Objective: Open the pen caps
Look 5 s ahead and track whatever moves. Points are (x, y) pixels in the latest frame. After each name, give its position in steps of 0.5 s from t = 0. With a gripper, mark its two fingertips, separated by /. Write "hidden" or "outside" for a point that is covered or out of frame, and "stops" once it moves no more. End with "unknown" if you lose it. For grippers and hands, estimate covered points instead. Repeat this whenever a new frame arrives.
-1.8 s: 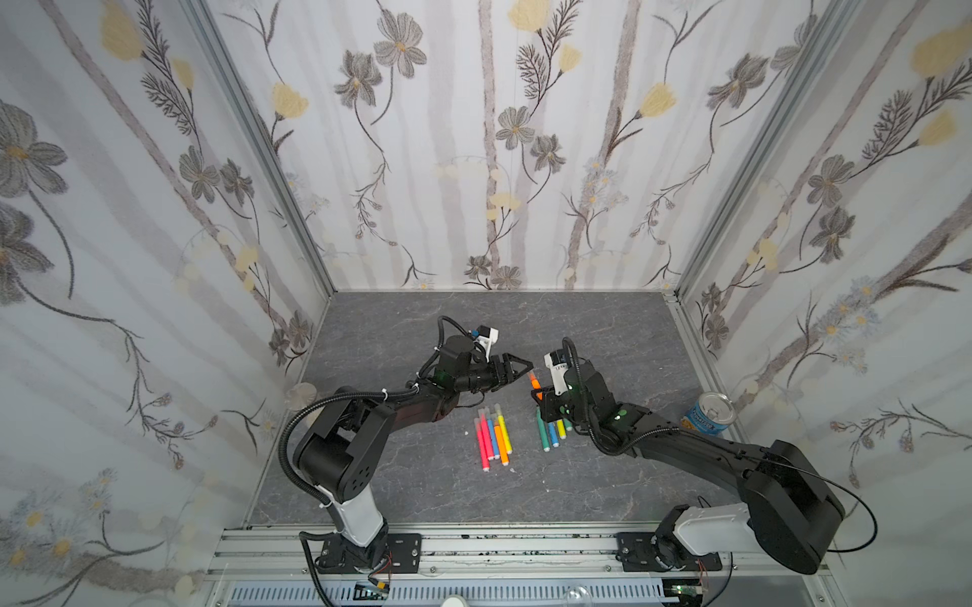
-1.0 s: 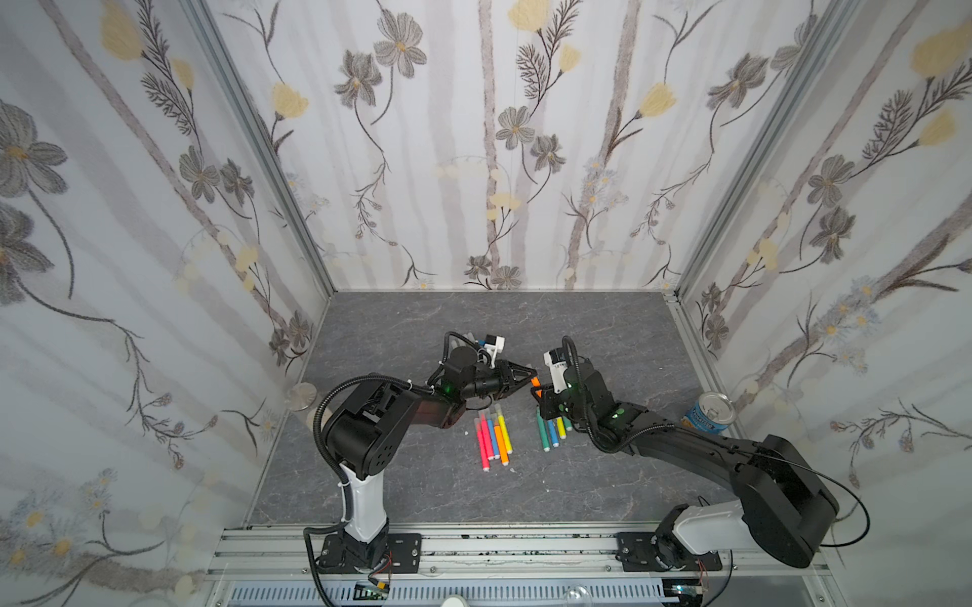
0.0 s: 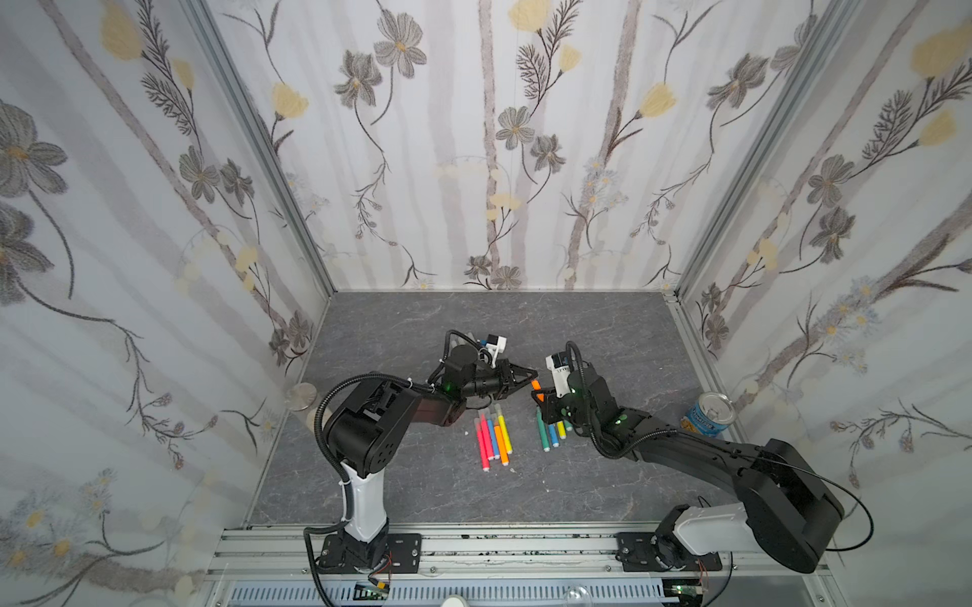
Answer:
orange highlighter: (542, 401) (539, 420) (535, 428) stops
translucent orange pen cap: (533, 373) (506, 361) (469, 352) (453, 358) (450, 361) (450, 363) (450, 364) (450, 365) (450, 367) (450, 361) (451, 352)
left gripper: (538, 372)/(538, 375) (510, 358)/(510, 363) (474, 349)/(474, 353) (458, 355)/(458, 359) (454, 358)/(454, 362) (453, 361)/(453, 364) (453, 363)/(453, 366) (453, 363)/(453, 366) (454, 365)/(454, 368) (453, 360)/(453, 363) (451, 351)/(451, 354)
right gripper: (533, 396)/(544, 393) (532, 422)/(542, 417) (529, 427)/(538, 424) (528, 433)/(539, 430) (527, 434)/(538, 431) (527, 434)/(538, 431) (527, 434)/(538, 431) (525, 433)/(538, 430) stops

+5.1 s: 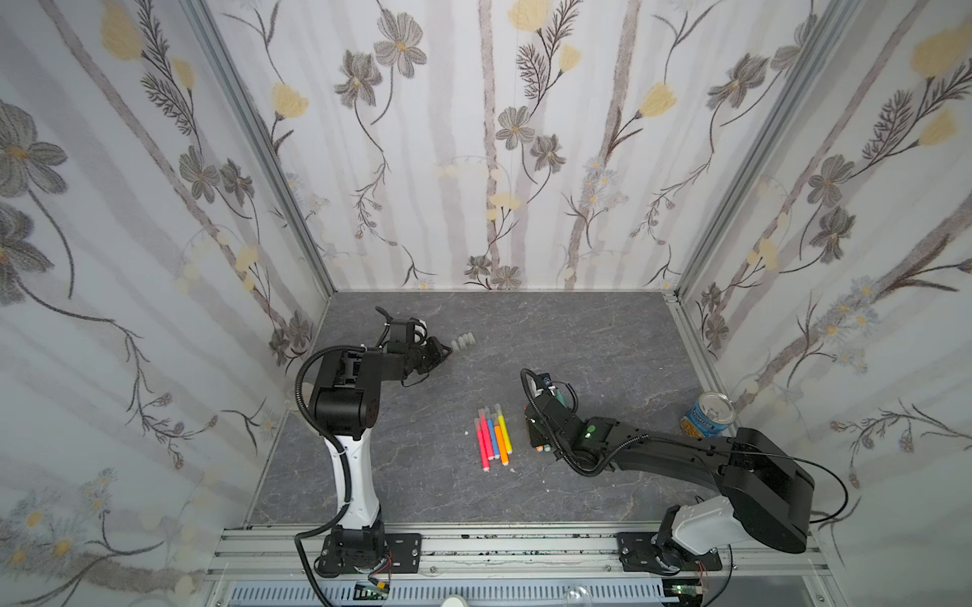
yellow highlighter: (504, 432) (504, 432) (504, 432) (504, 432) hidden hidden hidden (542, 399) stops
translucent yellow pen cap: (498, 410) (498, 410) (498, 410) hidden hidden hidden hidden (535, 375) stops
left gripper: (451, 349)/(451, 352) (451, 348)/(451, 352) (451, 348)/(451, 352) (448, 350)/(448, 356) (448, 354)/(448, 360) (470, 357)/(470, 363) (503, 363)/(503, 368) (536, 369)/(536, 373) (542, 367)/(542, 373) stops
right gripper: (528, 428)/(542, 425) (524, 430)/(538, 427) (517, 433)/(531, 430) (502, 436)/(516, 433) (500, 437)/(513, 434) (508, 429)/(519, 426) (523, 416)/(533, 413) (538, 402)/(547, 399) stops

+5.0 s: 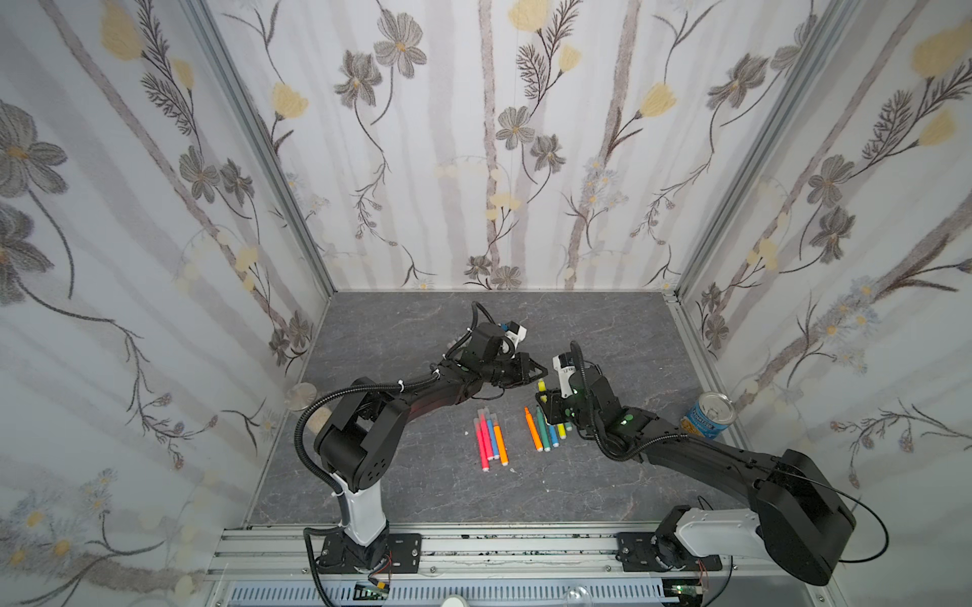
yellow highlighter: (547, 399) (545, 399) (544, 402) (537, 424) (524, 429) stops
translucent yellow pen cap: (541, 373) (541, 372) (536, 369) (508, 354) (475, 352) (459, 356) (456, 358) stops
left gripper: (547, 369)/(547, 373) (547, 367)/(547, 372) (541, 366)/(541, 370) (513, 351)/(513, 355) (479, 349)/(479, 353) (464, 353)/(464, 357) (461, 355)/(461, 359) (460, 356)/(460, 361) stops
right gripper: (539, 398)/(550, 395) (536, 395)/(547, 392) (536, 402)/(547, 399) (531, 425)/(542, 422) (517, 428)/(527, 425) (513, 429)/(524, 426) (514, 430)/(525, 427) (514, 430)/(526, 427) (515, 431)/(527, 428) (514, 427)/(527, 424) (515, 422)/(529, 419)

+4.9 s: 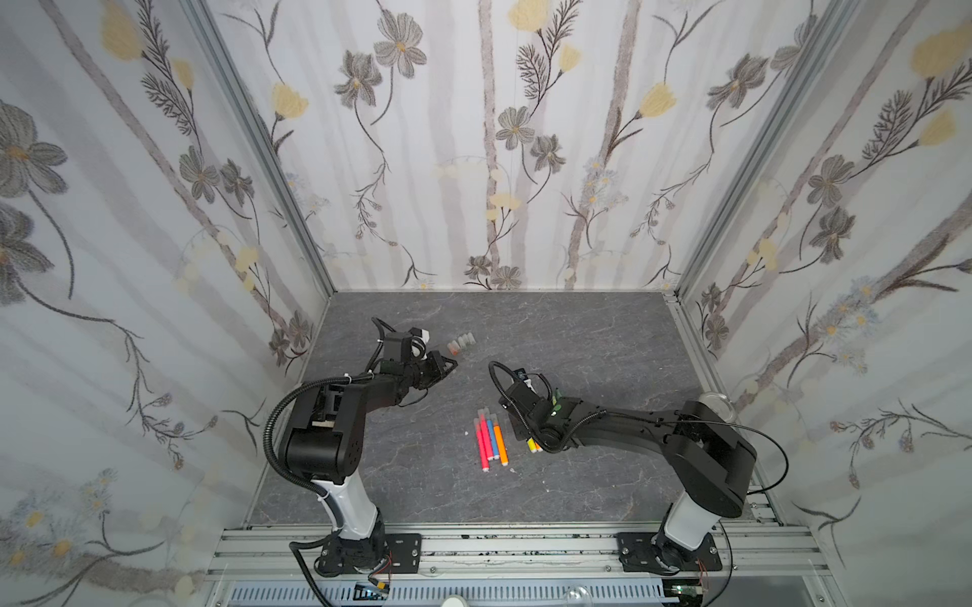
orange highlighter: (500, 443) (500, 443) (500, 443) (500, 443) (500, 443) (500, 443) (500, 443) (500, 443) (500, 443) hidden (537, 412)
translucent orange pen cap: (495, 420) (495, 420) (495, 420) (495, 420) (495, 420) (495, 420) hidden hidden hidden hidden (530, 386)
left gripper: (457, 363)/(457, 366) (450, 358)/(450, 363) (448, 351)/(448, 354) (448, 349)/(448, 352) (448, 348)/(448, 352) (443, 346)/(443, 351) (442, 342)/(442, 348) (442, 345)/(442, 351) (444, 345)/(444, 351) (461, 344)/(460, 349) (503, 353)/(503, 359)
right gripper: (513, 423)/(527, 420) (521, 419)/(535, 416) (524, 423)/(538, 420) (525, 426)/(539, 423) (527, 429)/(541, 426) (518, 432)/(532, 429) (499, 439)/(513, 436) (494, 443)/(508, 439) (494, 447)/(507, 444) (506, 442)/(517, 439) (533, 411)/(543, 408)

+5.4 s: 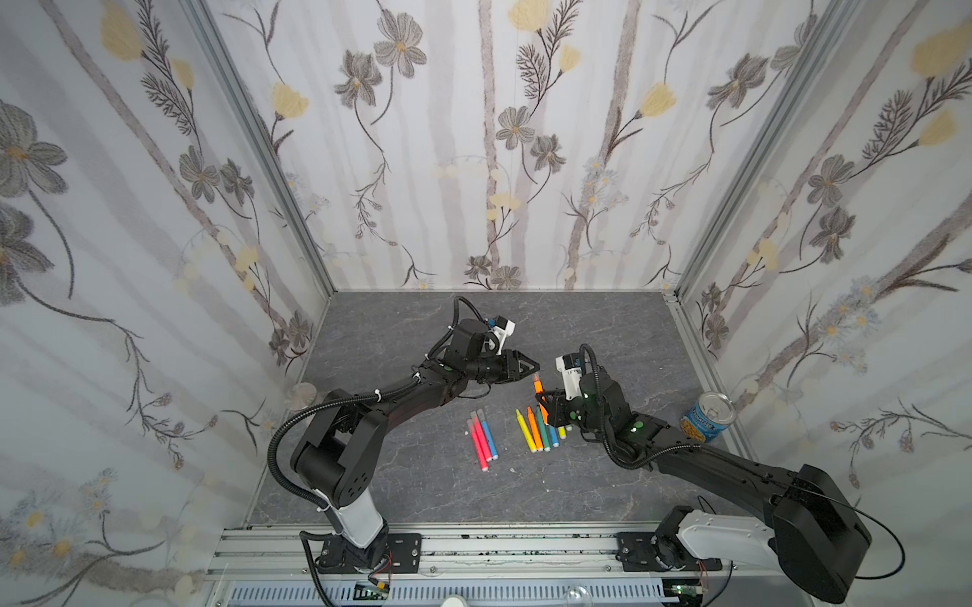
orange highlighter: (542, 401) (541, 401) (541, 399) (542, 398) (541, 399) (538, 419) (521, 432) (515, 432) hidden hidden hidden
translucent orange pen cap: (536, 375) (535, 373) (536, 372) (539, 372) (536, 372) (497, 354) (462, 349) (456, 351) stops
left gripper: (539, 364)/(539, 369) (544, 367)/(544, 372) (542, 367)/(542, 372) (545, 367)/(545, 372) (542, 369)/(542, 373) (501, 351)/(501, 355) (466, 346)/(466, 351) (460, 348)/(460, 352) stops
right gripper: (536, 398)/(547, 395) (535, 398)/(545, 395) (536, 396)/(545, 393) (533, 393)/(544, 390) (530, 395)/(542, 392) (528, 420)/(541, 417) (512, 432)/(524, 429) stops

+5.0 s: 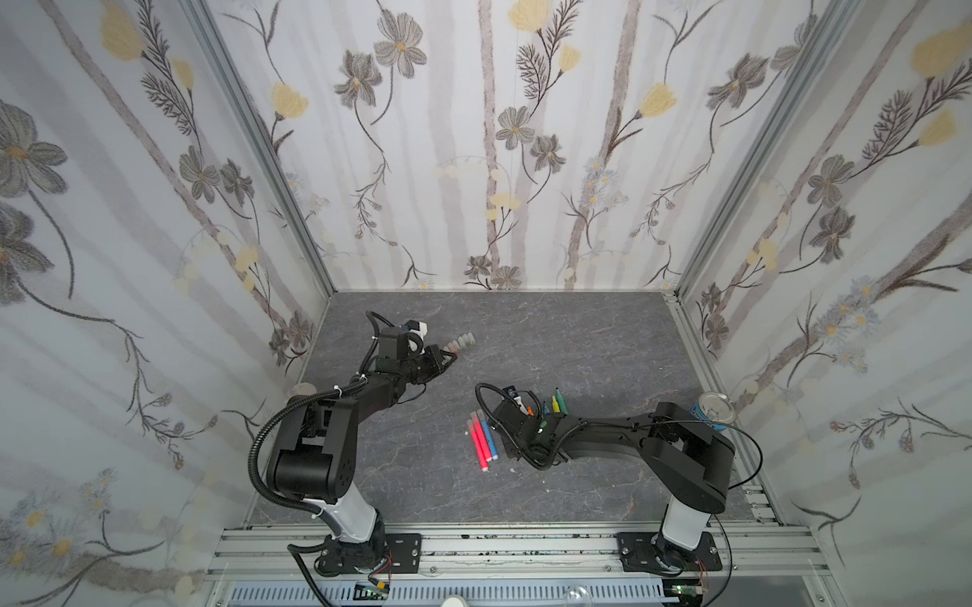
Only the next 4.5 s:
right gripper: (509, 439)/(521, 436) (509, 437)/(522, 434) (510, 433)/(523, 430) (510, 431)/(524, 428) (510, 432)/(524, 429) (510, 432)/(523, 429) (504, 433)/(518, 430) (492, 435)/(505, 431) (483, 439)/(497, 434) (483, 439)/(494, 434)

